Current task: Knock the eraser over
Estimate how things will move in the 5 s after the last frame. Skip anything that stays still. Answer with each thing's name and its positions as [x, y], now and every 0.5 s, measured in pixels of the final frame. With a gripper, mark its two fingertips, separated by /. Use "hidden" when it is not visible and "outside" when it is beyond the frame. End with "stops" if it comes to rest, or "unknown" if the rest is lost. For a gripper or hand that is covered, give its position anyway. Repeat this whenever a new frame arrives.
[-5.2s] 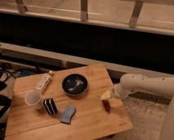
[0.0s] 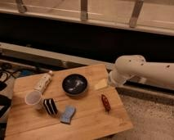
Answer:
white robot gripper with yellow fingers: [96, 89]/[95, 86] [93, 90]/[92, 87] [90, 91]/[89, 88] [87, 91]/[86, 89] [85, 92]/[83, 89] [82, 93]/[80, 90] [79, 93]/[78, 91] [76, 94]/[75, 92] [74, 95]/[72, 92] [71, 95]/[69, 93] [68, 96]/[66, 94]

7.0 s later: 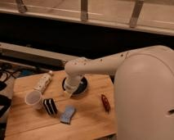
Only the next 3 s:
white robot gripper with yellow fingers: [68, 98]/[66, 96] [67, 91]/[66, 89] [64, 93]/[61, 91] [60, 95]/[57, 93] [56, 96]/[53, 95] [52, 98]/[49, 96] [48, 99]/[45, 98]

